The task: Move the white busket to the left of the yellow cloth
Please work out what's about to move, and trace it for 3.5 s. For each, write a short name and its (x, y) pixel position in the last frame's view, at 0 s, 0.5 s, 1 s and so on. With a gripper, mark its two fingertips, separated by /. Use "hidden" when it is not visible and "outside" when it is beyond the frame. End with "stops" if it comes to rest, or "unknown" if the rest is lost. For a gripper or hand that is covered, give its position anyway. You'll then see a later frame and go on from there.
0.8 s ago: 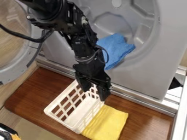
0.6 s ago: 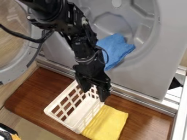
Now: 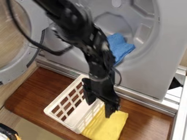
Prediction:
white plastic basket: (76, 105) (76, 105) (76, 105) (71, 101) (66, 97) (61, 96) (56, 94) (51, 93)
black robot gripper: (89, 104)/(107, 117) (88, 108)/(102, 119) (90, 110)/(96, 116) (85, 101)/(90, 107) (79, 95)/(85, 101) (71, 93)/(80, 101) (63, 91)/(76, 100) (56, 90)/(73, 100)

